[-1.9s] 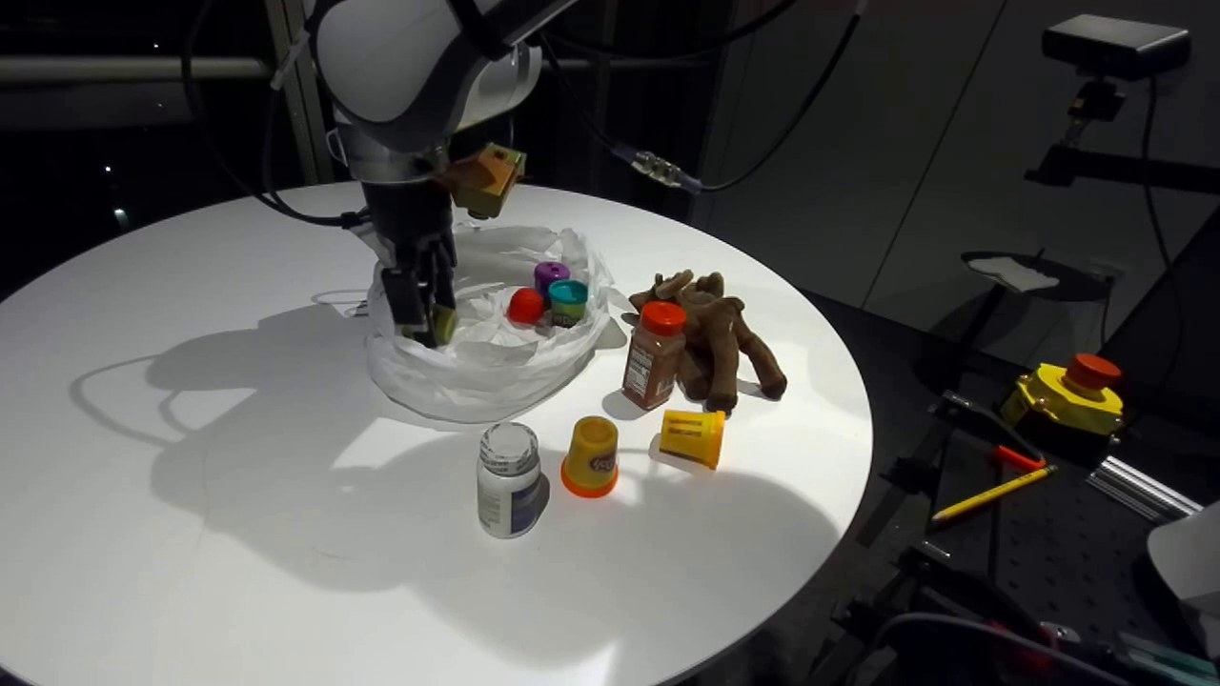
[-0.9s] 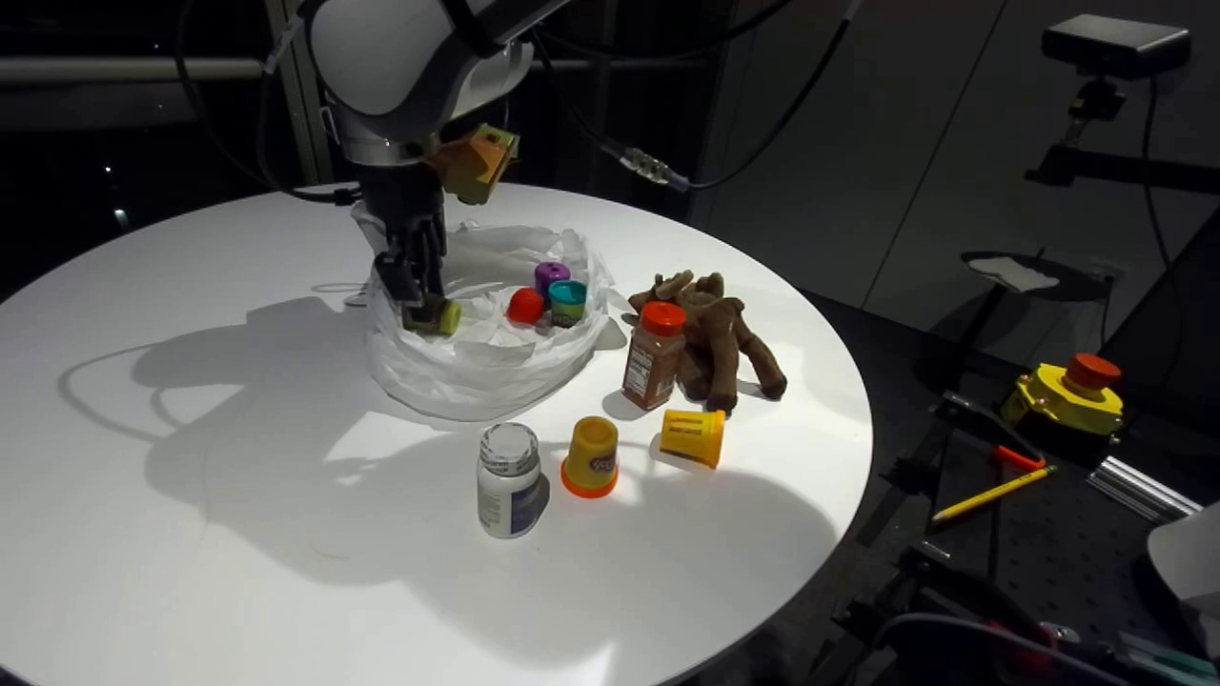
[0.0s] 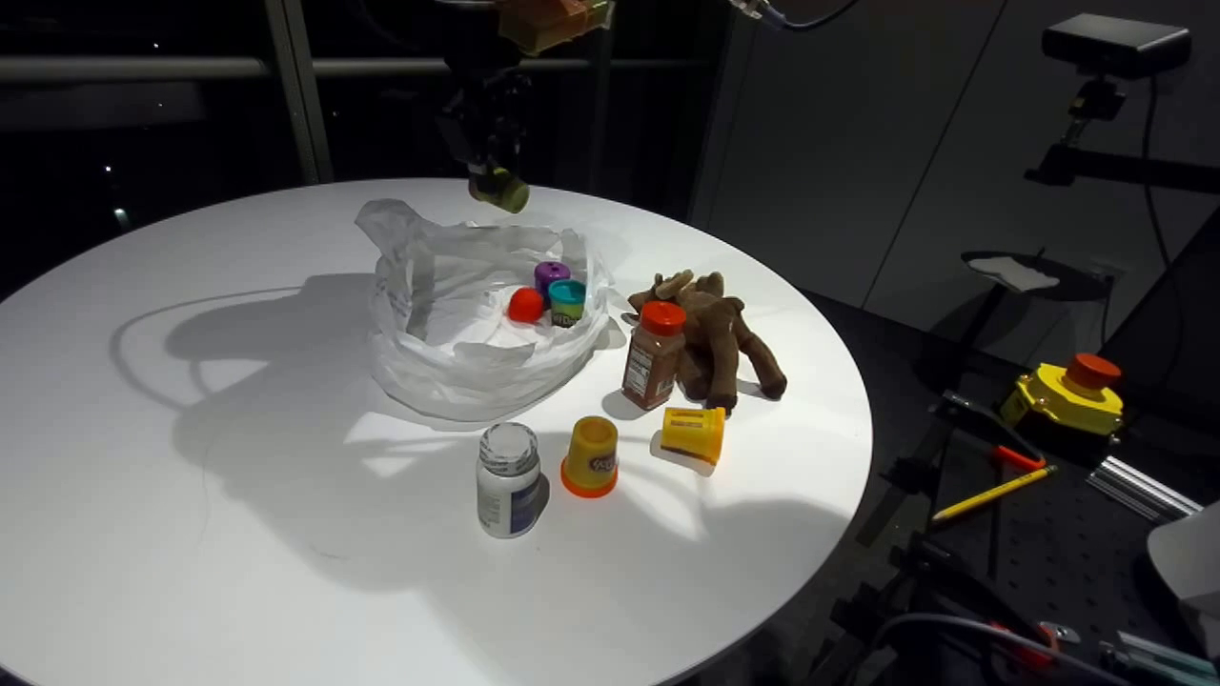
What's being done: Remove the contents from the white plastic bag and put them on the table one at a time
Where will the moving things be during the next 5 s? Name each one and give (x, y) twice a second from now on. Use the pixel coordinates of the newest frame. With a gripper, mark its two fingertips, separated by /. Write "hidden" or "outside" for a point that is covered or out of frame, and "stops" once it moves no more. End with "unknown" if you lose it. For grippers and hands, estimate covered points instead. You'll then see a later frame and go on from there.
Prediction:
small yellow Play-Doh tub: (498, 189) (565, 209) (624, 229) (630, 245) (636, 260) stops
gripper: (507, 178)/(490, 190) (591, 221)/(571, 232) (640, 220)/(618, 229) (656, 246)/(635, 255) (664, 213)/(615, 228) (609, 141)/(540, 144) (568, 230)/(495, 240) (573, 268)/(506, 285) (576, 262)/(510, 271) (576, 265)/(512, 270) (564, 275)/(534, 277)

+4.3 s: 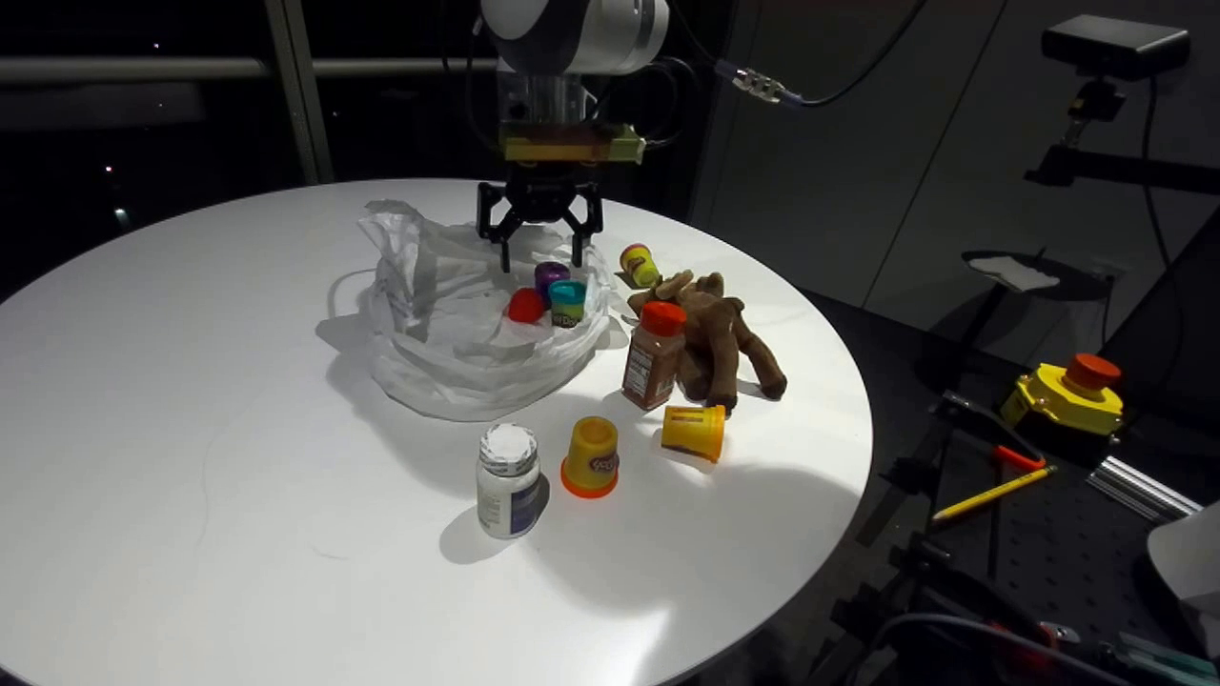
purple cylindrical container: (553, 282) (549, 282) (510, 261) (467, 239) (419, 283) (365, 443) (334, 508) stops
gripper: (576, 265)/(510, 271) (567, 273)/(527, 276) (562, 267)/(532, 269) (532, 182)/(494, 181) (439, 253)/(386, 261) (380, 445)/(325, 479) (352, 447)/(280, 493) (397, 281)/(283, 322) (536, 238)/(456, 263) (586, 249)/(516, 262) (563, 266)/(491, 273)

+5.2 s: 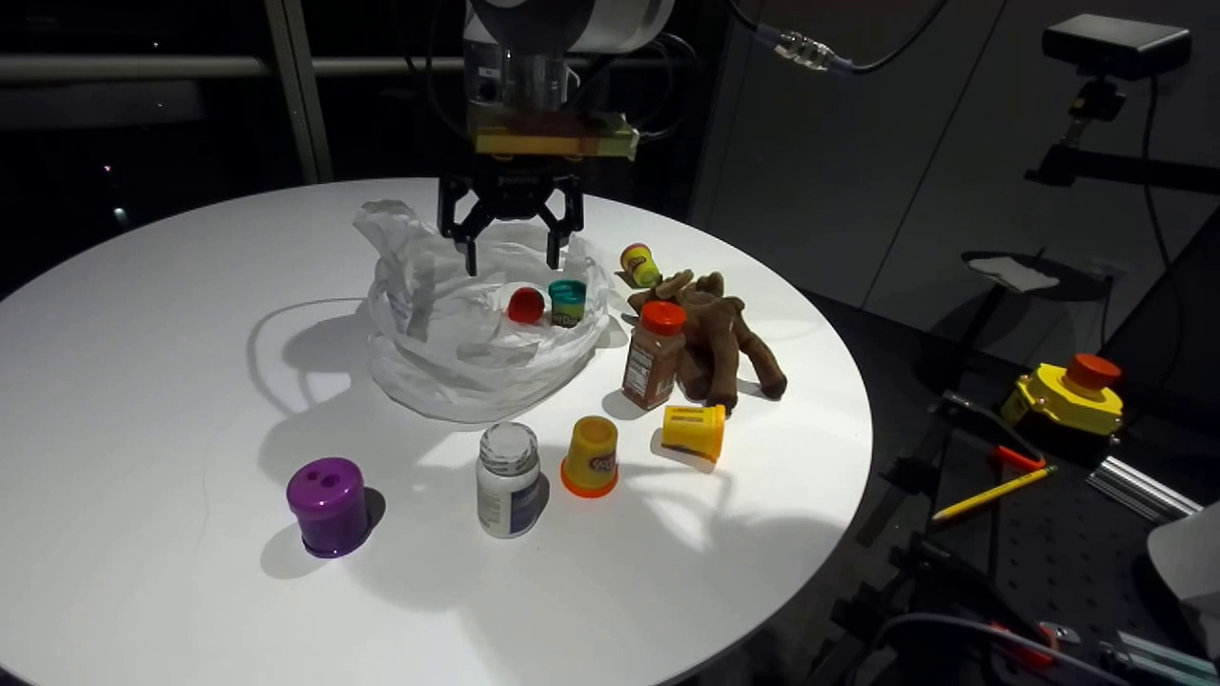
small red ball: (526, 305) (526, 304) (528, 297) (534, 297) (546, 298) (561, 299) (574, 301) (574, 301) (577, 301) stops
small tub with teal lid: (566, 303) (566, 303) (562, 299) (567, 299) (580, 300) (595, 301) (612, 303) (621, 307) stops
white plastic bag: (486, 316) (484, 316) (480, 305) (485, 303) (498, 304) (512, 303) (526, 303) (528, 305) stops
gripper: (550, 267)/(476, 274) (533, 298)/(459, 307) (536, 302)/(464, 301) (546, 294)/(477, 288) (560, 298)/(494, 289) (577, 298)/(515, 285) (593, 300)/(533, 287) (606, 290)/(544, 275) (616, 295)/(554, 281) (605, 298)/(571, 290) (614, 306)/(571, 296)

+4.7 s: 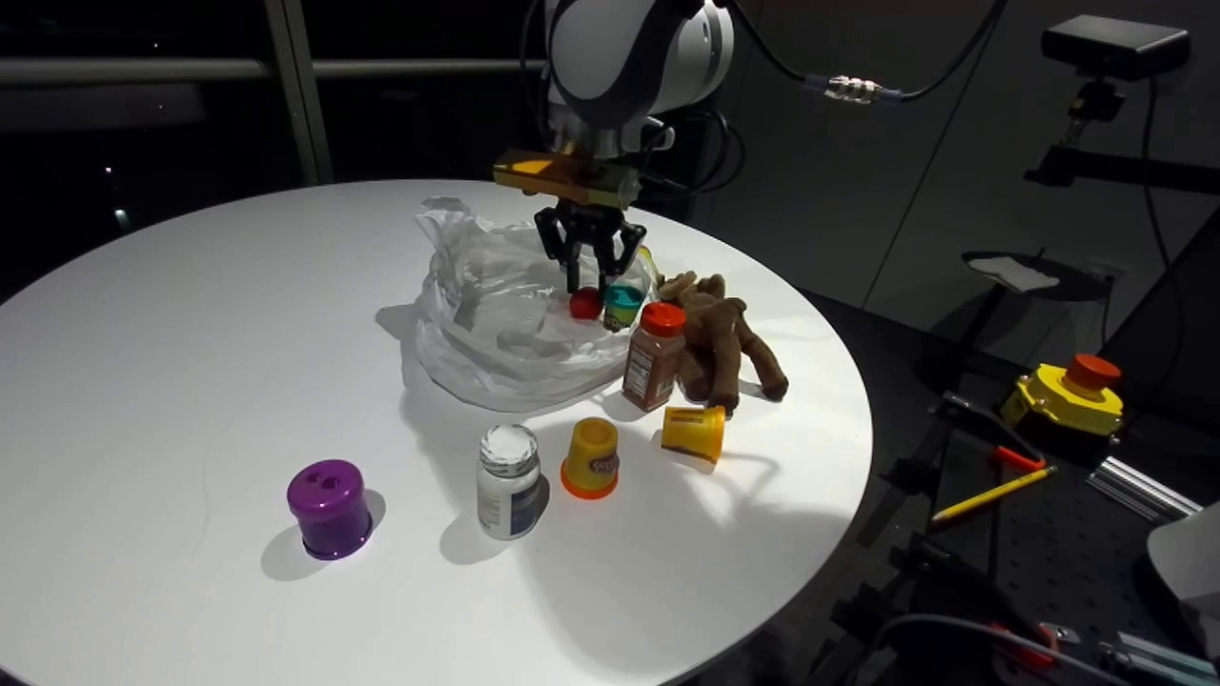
small red ball: (587, 303) (580, 293) (573, 284) (583, 247) (606, 193) (640, 187) (688, 237) hidden hidden hidden hidden
gripper: (601, 297)/(578, 291) (618, 310)/(568, 300) (600, 303)/(571, 296) (559, 234)/(528, 223) (561, 190)/(523, 179) (704, 179)/(670, 171) (732, 245)/(702, 239) (706, 268)/(677, 262) (721, 254)/(663, 241) (694, 193)/(632, 175) (630, 178)/(553, 157)

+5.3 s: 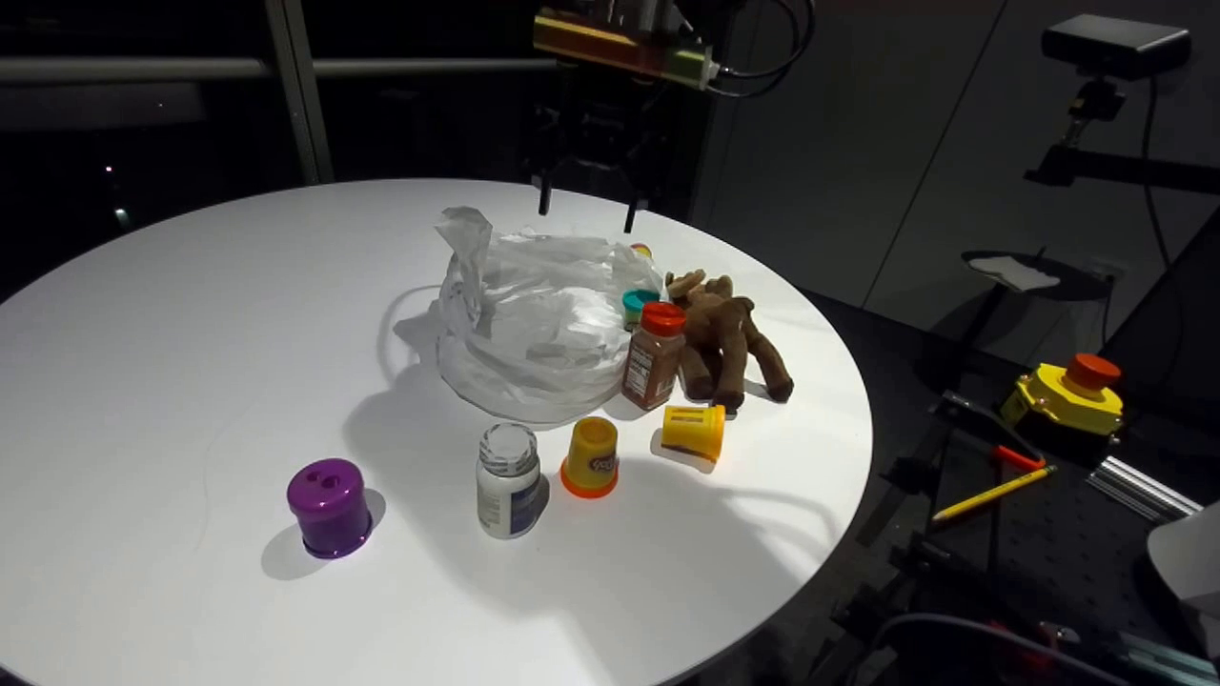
small tub with teal lid: (639, 313) (639, 313) (639, 313) (639, 313) (638, 312) (637, 311) (637, 311) (631, 307) (618, 274) (608, 210) (665, 221)
gripper: (626, 229)/(548, 213) (639, 288)/(564, 279) (663, 303)/(589, 297) (670, 314)/(598, 308) (661, 319)/(592, 309) (661, 305)/(596, 292) (664, 313)/(601, 299) (651, 317)/(612, 307) (631, 288)/(600, 278) (621, 202)/(589, 188) (687, 219)/(655, 209)

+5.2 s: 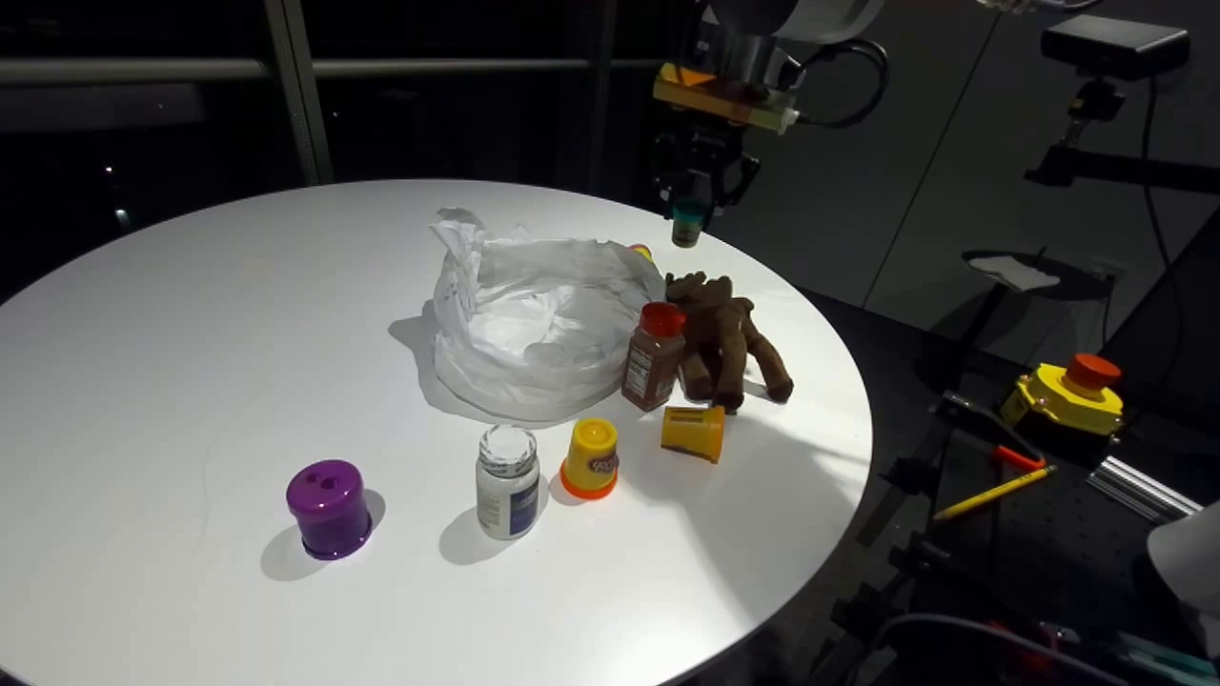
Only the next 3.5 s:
gripper: (703, 229)/(672, 220) (719, 244)/(690, 236) (701, 242)/(674, 235) (714, 242)/(681, 240) (721, 223)/(669, 224) (712, 142)/(650, 139) outside outside

